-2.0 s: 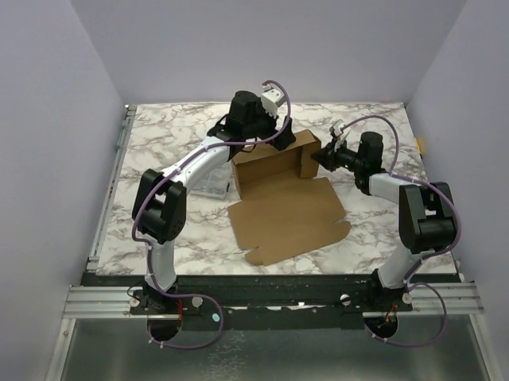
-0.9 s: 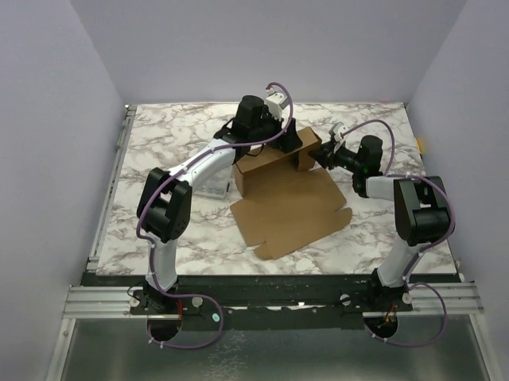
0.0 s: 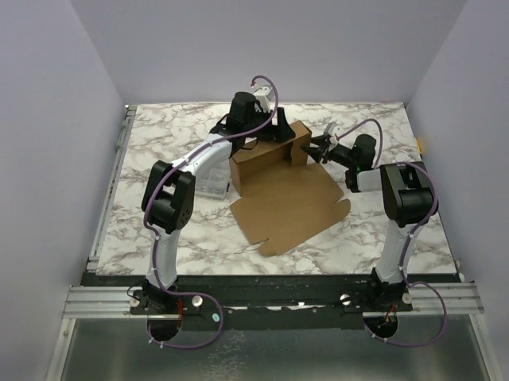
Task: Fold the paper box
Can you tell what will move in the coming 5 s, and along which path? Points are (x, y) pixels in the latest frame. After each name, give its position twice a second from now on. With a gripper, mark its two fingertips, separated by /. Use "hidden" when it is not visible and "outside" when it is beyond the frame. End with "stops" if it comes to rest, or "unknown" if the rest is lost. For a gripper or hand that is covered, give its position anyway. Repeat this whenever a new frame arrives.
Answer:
robot's left gripper: (278, 131)/(294, 134) (279, 131)/(294, 134) (279, 130)/(295, 132) (279, 130)/(295, 131) (279, 130)/(295, 130) (279, 129)/(295, 129) (279, 129)/(294, 129) (280, 130)/(295, 130) (278, 130)/(294, 130) (263, 123)/(283, 128) (222, 128)/(245, 132)
robot's right gripper: (301, 147)/(305, 140) (296, 146)/(301, 136) (298, 136)/(299, 134) (295, 135)/(295, 134) (291, 137)/(296, 133) (292, 136)/(293, 136) (291, 140)/(295, 135) (292, 136)/(297, 132) (293, 134)/(294, 133) (291, 145)/(307, 129) (308, 166)/(322, 143)

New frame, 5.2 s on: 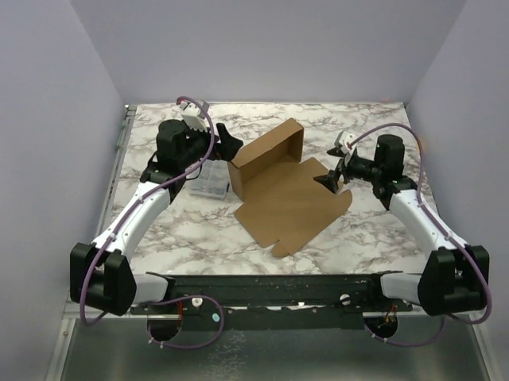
robot's left gripper: (220, 136)/(242, 141) (211, 189)/(234, 192) (214, 228)/(231, 220) (221, 236)/(236, 225) (230, 234)/(244, 223) (239, 233)/(251, 224) (233, 222)/(248, 217) (266, 217)/(279, 216) (284, 217)/(296, 218) stops
robot's right gripper: (314, 177)/(326, 153) (324, 184)/(337, 171) (332, 176)/(344, 172) (330, 177)/(339, 177) (329, 179)/(334, 181) (330, 183)/(331, 183) (336, 173)/(336, 173) (332, 181)/(332, 181) (327, 185)/(328, 185) (319, 191)/(322, 189) (314, 194)/(318, 190)

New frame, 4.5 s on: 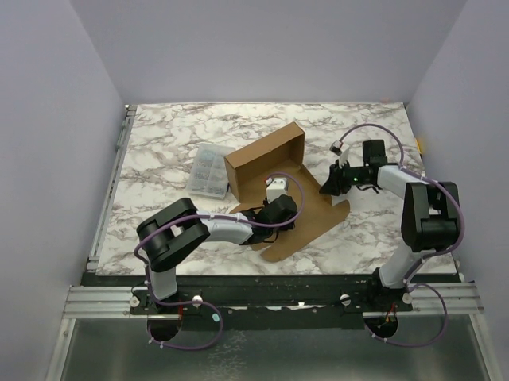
robot's left gripper: (285, 217)/(293, 217) (286, 216)/(294, 217) (286, 216)/(294, 216) (286, 216)/(294, 217) (287, 216)/(295, 216) (288, 214)/(296, 214) (304, 190)/(308, 190) (299, 190)/(299, 190) (298, 187)/(298, 187) (298, 186)/(298, 186) (298, 179)/(303, 180)
robot's right gripper: (319, 191)/(322, 189) (314, 194)/(318, 190) (313, 194)/(317, 190) (313, 195)/(315, 194) (309, 198)/(312, 198) (309, 200)/(310, 200) (309, 200)/(310, 200) (309, 200)/(310, 200) (312, 191)/(313, 191) (314, 203)/(314, 203) (314, 198)/(315, 197)

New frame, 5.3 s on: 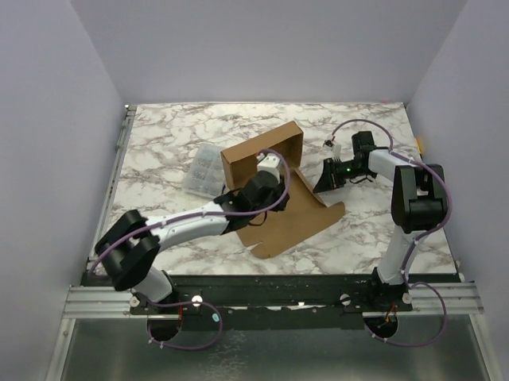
robot's left gripper: (283, 195)/(288, 196) (221, 230)/(244, 226) (220, 228)/(236, 217) (229, 221)/(241, 211) (231, 223)/(237, 216) (227, 227)/(237, 220) (229, 220)/(237, 214) (231, 221)/(233, 220) (237, 218)/(239, 216) (252, 210)/(253, 209) (257, 210)/(260, 207)

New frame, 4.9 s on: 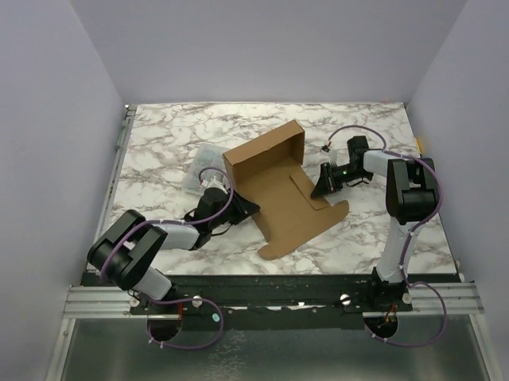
robot's left gripper: (256, 209)/(259, 207) (259, 211)/(263, 208) (259, 214)/(264, 210) (260, 223)/(262, 222) (261, 226)/(263, 224) (267, 230)/(268, 229) (267, 229)/(267, 229) (264, 228)/(264, 228) (266, 226)/(266, 226) (268, 224)/(268, 224) (268, 229)/(269, 229)

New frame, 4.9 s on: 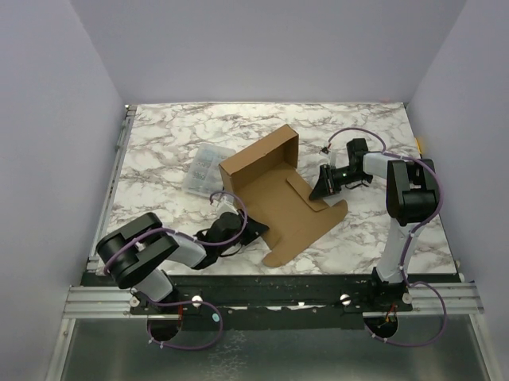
robot's left gripper: (267, 227)/(268, 227) (273, 228)/(273, 228) (254, 219)/(254, 219) (254, 213)/(254, 212) (252, 212)/(253, 211) (246, 199)/(250, 198) (241, 118)/(264, 129) (247, 128)/(265, 144) (231, 127)/(251, 136) (239, 139)/(256, 146) (239, 152)/(255, 158)
robot's right gripper: (309, 198)/(310, 198) (309, 198)/(310, 198) (309, 199)/(310, 199) (310, 198)/(312, 198) (311, 190)/(314, 190) (319, 184)/(323, 181) (320, 189)/(323, 185) (327, 233)/(325, 207) (310, 255)/(299, 230) (303, 237)/(297, 224) (297, 213)/(296, 207)

